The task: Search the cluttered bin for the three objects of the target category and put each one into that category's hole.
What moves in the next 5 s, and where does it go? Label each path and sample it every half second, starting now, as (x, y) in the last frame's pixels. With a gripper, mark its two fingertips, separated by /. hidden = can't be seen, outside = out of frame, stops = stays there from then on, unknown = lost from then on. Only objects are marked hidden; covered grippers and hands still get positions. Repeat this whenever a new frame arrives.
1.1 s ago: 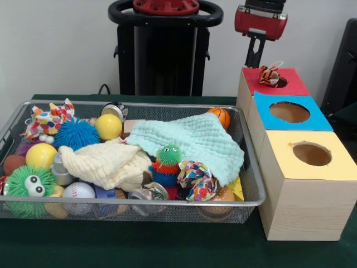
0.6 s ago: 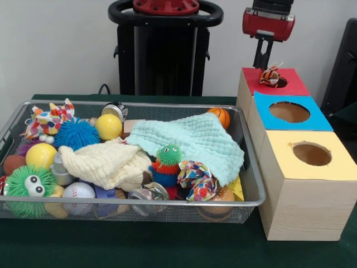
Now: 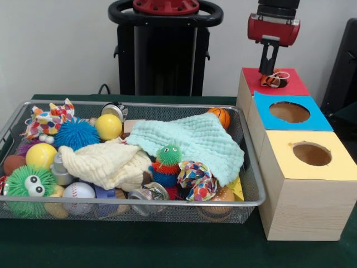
orange tiger-striped pouch: (272, 80) (272, 83) (273, 85) (273, 87) hidden hidden hidden hidden hidden hidden hidden
gripper: (264, 72)/(264, 72) (266, 77)/(266, 77) (266, 80)/(266, 80) (268, 84)/(268, 84) (263, 90)/(263, 90) (266, 95)/(266, 95) (265, 96)/(265, 96) (273, 81)/(273, 81) (275, 65)/(275, 65) (265, 52)/(265, 52) (256, 48)/(256, 48)

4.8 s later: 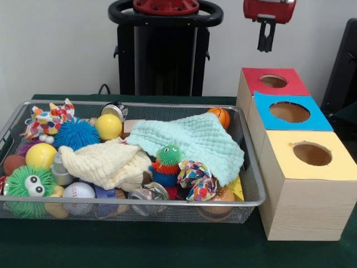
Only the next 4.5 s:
gripper: (260, 48)/(260, 48) (244, 51)/(244, 51) (217, 59)/(217, 59) (196, 63)/(180, 60) (188, 68)/(167, 64) (187, 78)/(166, 75) (175, 92)/(154, 90) (153, 104)/(133, 102) (155, 120)/(135, 121) (179, 132)/(162, 137)

